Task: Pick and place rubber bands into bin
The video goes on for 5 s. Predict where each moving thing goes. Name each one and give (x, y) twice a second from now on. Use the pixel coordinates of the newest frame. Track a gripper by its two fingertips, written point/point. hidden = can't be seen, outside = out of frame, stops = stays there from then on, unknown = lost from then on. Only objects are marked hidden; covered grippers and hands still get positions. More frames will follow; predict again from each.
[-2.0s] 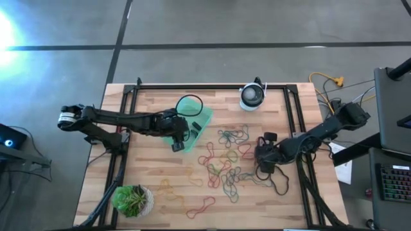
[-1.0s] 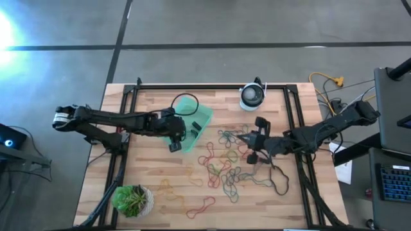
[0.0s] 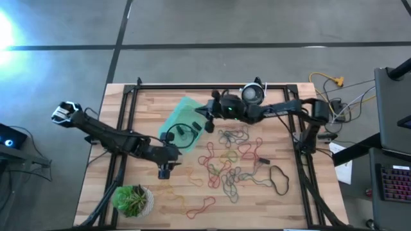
robot's left gripper: (182, 155)/(181, 163) (179, 161)/(178, 168) (182, 169)/(181, 176) (172, 170)/(172, 178) (169, 177)/(170, 184) (164, 179)/(165, 186) (164, 181)/(164, 183) (169, 178)/(169, 178) (180, 152)/(180, 152) (180, 128)/(180, 128) (180, 125)/(182, 130)
robot's right gripper: (196, 109)/(196, 109) (194, 113)/(195, 109) (211, 127)/(210, 120) (240, 152)/(237, 144) (256, 169)/(252, 162) (257, 173)/(254, 167) stops

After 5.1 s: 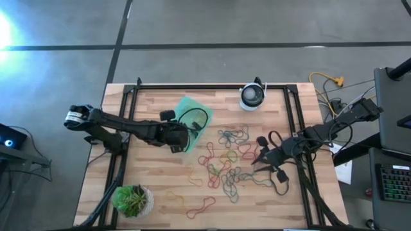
thick black band: (264, 160) (264, 160) (264, 160) hidden hidden (249, 153) (230, 132) (211, 119) (204, 117) (200, 117) (196, 117)
robot's left gripper: (180, 125)/(182, 130) (180, 124)/(182, 130) (180, 124)/(182, 129) (180, 124)/(182, 129) (180, 124)/(182, 129) (180, 124)/(182, 129) (181, 137)/(182, 143) (181, 164)/(181, 170) (183, 179)/(182, 185) (183, 180)/(182, 187) (187, 177)/(186, 183)
robot's right gripper: (254, 171)/(251, 165) (255, 169)/(253, 164) (262, 168)/(262, 163) (263, 164)/(263, 158) (264, 162)/(264, 159) (251, 153)/(251, 153) (231, 132)/(231, 132) (212, 118)/(212, 118) (196, 115)/(196, 115) (198, 118)/(199, 112) (217, 141)/(215, 134)

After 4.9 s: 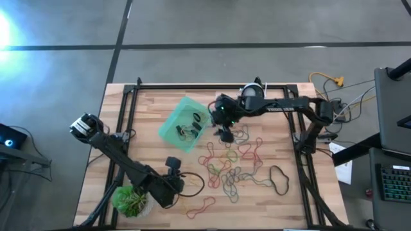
robot's left gripper: (186, 177)/(185, 183) (190, 172)/(189, 178) (193, 173)/(191, 178) (191, 177)/(189, 182) (187, 183)/(187, 183) (191, 174)/(191, 174) (189, 177)/(189, 177) (191, 168)/(190, 175) (190, 164)/(190, 174) (190, 168)/(190, 177) (190, 170)/(189, 179)
robot's right gripper: (215, 136)/(214, 128) (235, 162)/(230, 154) (259, 179)/(252, 171) stops

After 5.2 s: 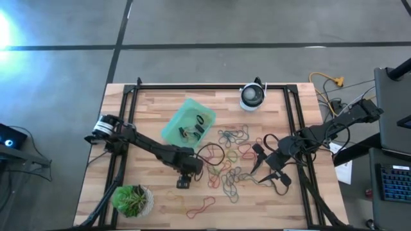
robot's left gripper: (190, 169)/(189, 178) (191, 169)/(189, 179) (190, 172)/(188, 182) (188, 177)/(187, 183) (186, 180)/(186, 180) (193, 169)/(193, 169) (196, 159)/(196, 159) (193, 143)/(193, 143) (184, 126)/(184, 126) (185, 121)/(185, 121) (188, 121)/(188, 121)

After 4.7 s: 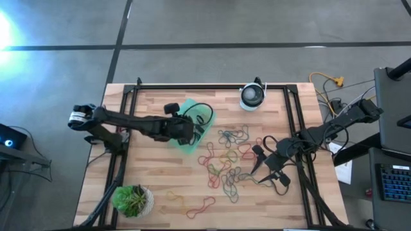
green rubber band: (232, 156) (232, 156) (232, 156) (232, 156) (232, 156) (232, 156) (232, 156) (232, 156) (231, 155) (231, 154) (214, 135)
robot's left gripper: (186, 118)/(186, 118) (190, 122)/(190, 122) (192, 121)/(192, 121) (192, 119)/(192, 123) (194, 131)/(195, 135) (190, 164)/(189, 169) (185, 172)/(184, 176) stops
robot's right gripper: (258, 182)/(251, 174) (258, 182)/(251, 174) (258, 182)/(251, 175) (256, 181)/(250, 172) (244, 168)/(242, 159) (234, 168)/(233, 160) (233, 165)/(232, 157) (233, 164)/(233, 158) (233, 161)/(233, 161) (231, 155)/(231, 155) (219, 133)/(219, 133)

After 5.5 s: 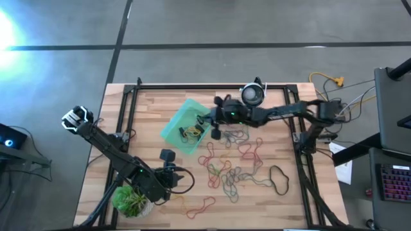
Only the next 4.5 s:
green rubber band: (196, 117) (191, 123) stops
blue rubber band: (225, 136) (225, 136) (225, 136) (225, 136) (225, 136) (225, 136) (223, 135) (217, 126) (212, 119) (202, 116)
robot's right gripper: (200, 119)/(200, 119) (194, 118)/(194, 117) (209, 128)/(209, 124) (228, 136)/(228, 132) (227, 135)/(227, 132) (224, 136)/(224, 131) (224, 133)/(224, 133) (220, 125)/(220, 125) (212, 116)/(212, 115) (203, 114)/(203, 114)

